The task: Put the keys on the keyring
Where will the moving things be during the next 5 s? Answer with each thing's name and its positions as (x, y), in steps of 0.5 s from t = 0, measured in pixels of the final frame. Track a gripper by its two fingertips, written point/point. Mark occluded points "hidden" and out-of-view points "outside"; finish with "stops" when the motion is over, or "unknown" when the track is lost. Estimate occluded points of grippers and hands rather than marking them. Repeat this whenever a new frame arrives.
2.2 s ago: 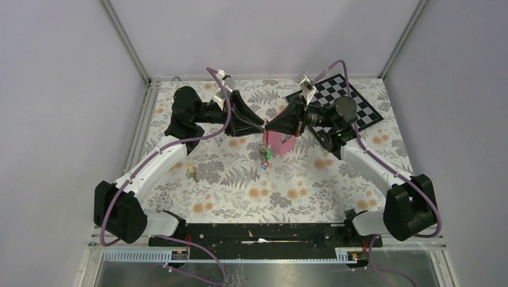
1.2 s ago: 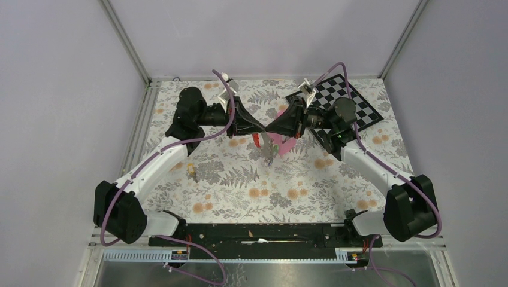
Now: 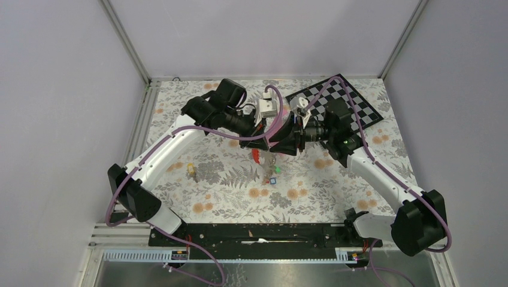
red-handled keyring with tagged keys: (268, 165) (267, 165) (266, 162) (268, 155) (267, 151) (270, 152) (268, 150) (270, 152) (270, 162) (268, 168) (269, 166)
robot's left gripper: (269, 149)/(269, 149) (268, 149)/(268, 150) (267, 145)/(268, 150) (262, 134)/(262, 145) (268, 126)/(267, 133) (268, 128)/(267, 134) (269, 130)/(268, 132) (269, 134)/(269, 134) (268, 149)/(268, 149) stops
robot's right gripper: (269, 149)/(269, 140) (268, 149)/(268, 148) (267, 148)/(267, 148) (270, 133)/(270, 133) (270, 129)/(270, 129) (271, 129)/(271, 129) (271, 129)/(271, 129) (271, 133)/(271, 131) (273, 146)/(273, 137) (271, 155)/(271, 146) (269, 150)/(269, 150)

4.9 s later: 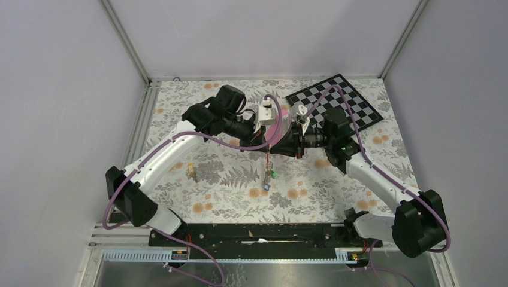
red-handled keyring with tagged keys: (269, 167) (269, 160) (269, 157) (270, 158) (268, 159) (262, 168) (257, 171) (255, 168) (237, 147) (195, 117) (173, 101)
robot's left gripper: (269, 151)/(269, 151) (261, 136)/(261, 150) (270, 132)/(269, 138) (270, 135)/(270, 136) (268, 140)/(268, 140) (258, 156)/(258, 156) (255, 163)/(255, 163) (258, 153)/(258, 153) (227, 123)/(227, 123) (179, 94)/(179, 94) (167, 81)/(167, 81)
robot's right gripper: (269, 150)/(269, 150) (271, 137)/(271, 137) (271, 133)/(271, 133) (271, 133)/(271, 133) (273, 144)/(272, 137) (274, 157)/(273, 147) (275, 159)/(274, 150) (274, 154)/(273, 144) (266, 152)/(266, 141) (225, 168)/(226, 158) (192, 167)/(194, 159)

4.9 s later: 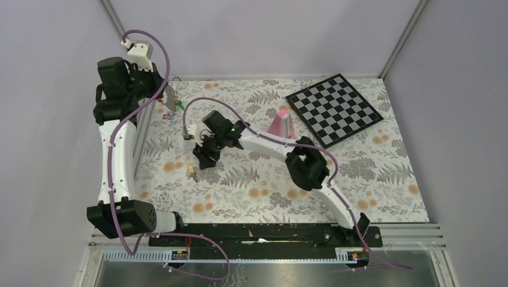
red-handled keyring with tagged keys: (171, 102) (178, 101) (178, 106) (178, 111) (181, 109) (184, 111) (210, 124) (237, 138) (255, 151) (261, 157) (258, 155)
key with yellow tag: (192, 171) (192, 171) (192, 171) (190, 173) (193, 178) (213, 180) hidden hidden (266, 149) (263, 147) (262, 146)
robot's left gripper: (167, 82)/(167, 82) (168, 82)/(168, 82) (172, 89)/(172, 89) (173, 92)/(173, 92) (174, 92)/(174, 92) (177, 94)/(177, 94) (203, 105)/(203, 105) (235, 125)/(235, 126) (254, 133)/(254, 133) (258, 138)/(258, 138) (257, 138)/(257, 138)
robot's right gripper: (201, 169)/(202, 160) (195, 173)/(196, 165) (193, 177)/(193, 169) (191, 173)/(191, 170) (195, 174)/(195, 174) (221, 183)/(221, 183) (244, 177)/(244, 177) (265, 155)/(265, 155) (268, 141)/(268, 141) (262, 140)/(262, 140) (262, 137)/(262, 137)

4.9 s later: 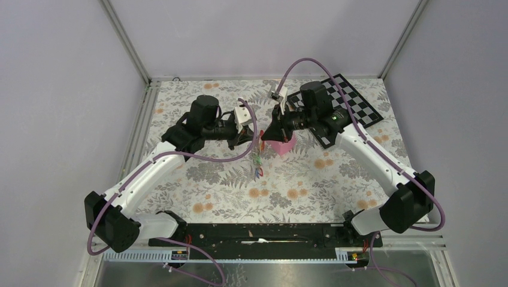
red-handled keyring with tagged keys: (259, 155) (258, 156) (261, 160) (258, 153) (259, 156) (260, 158) (263, 159) (265, 159) (269, 163) stops
key with yellow tag: (262, 146) (261, 147) (262, 146) (261, 146) (261, 147) (263, 149) (265, 152) (267, 155) (270, 158) stops
robot's left gripper: (257, 137)/(257, 138) (257, 138)/(257, 138) (257, 139)/(257, 139) (257, 139)/(257, 139) (257, 139)/(257, 140) (257, 140)/(257, 140) (259, 144)/(259, 144) (264, 146)/(264, 146) (269, 149)/(269, 149) stops
robot's right gripper: (262, 137)/(262, 137) (262, 137)/(262, 137) (261, 137)/(261, 137) (261, 136)/(261, 136) (261, 137)/(261, 137) (262, 138)/(262, 138) (261, 144)/(261, 144) (268, 153)/(269, 145) (273, 153)/(274, 145) (272, 151)/(273, 147) (271, 149)/(271, 149)

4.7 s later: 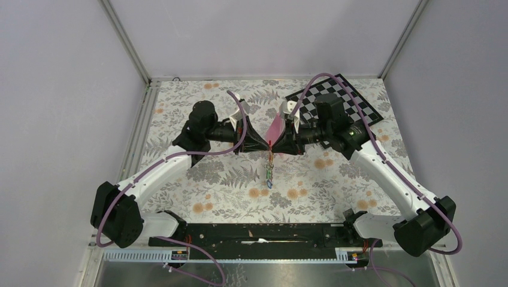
robot's left gripper: (270, 148)/(270, 148) (269, 147)/(269, 148) (269, 134)/(268, 149) (274, 141)/(273, 147) (275, 142)/(275, 148) (276, 145)/(276, 147) stops

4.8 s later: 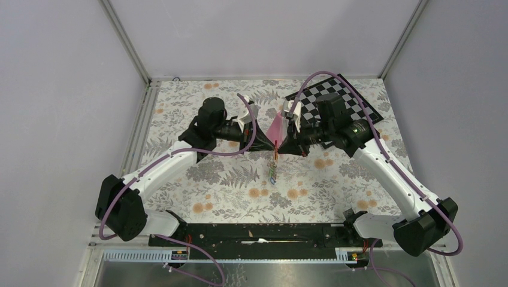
robot's left gripper: (275, 148)/(275, 148) (274, 148)/(274, 148) (274, 147)/(274, 147) (274, 147)/(274, 147) (274, 146)/(274, 147) (274, 146)/(274, 146) (275, 135)/(274, 144) (278, 144)/(277, 153) (278, 150)/(278, 151) stops

